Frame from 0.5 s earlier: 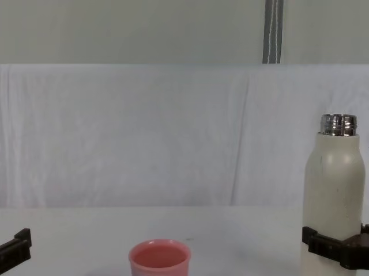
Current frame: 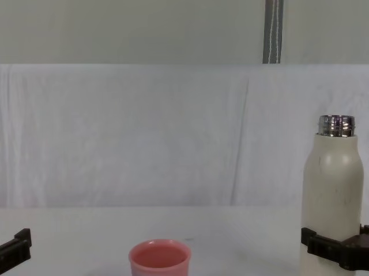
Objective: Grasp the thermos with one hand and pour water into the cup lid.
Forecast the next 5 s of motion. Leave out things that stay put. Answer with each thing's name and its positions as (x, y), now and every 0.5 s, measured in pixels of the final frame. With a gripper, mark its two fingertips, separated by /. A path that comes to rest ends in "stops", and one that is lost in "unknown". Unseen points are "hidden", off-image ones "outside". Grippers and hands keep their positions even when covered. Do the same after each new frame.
robot's right gripper: (302, 228)/(344, 223) (301, 228)/(345, 223) (301, 228)/(345, 222) (301, 228)/(345, 223) (305, 235)/(348, 229) (302, 247)/(345, 240) (302, 257)/(345, 249) (314, 255)/(359, 247) (336, 226)/outside (337, 234)/outside (342, 256)/outside

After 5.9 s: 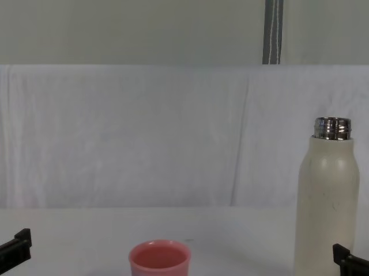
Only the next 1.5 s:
robot's right gripper: (334, 245)/outside (323, 244)/outside (316, 246)/outside (317, 246)/outside

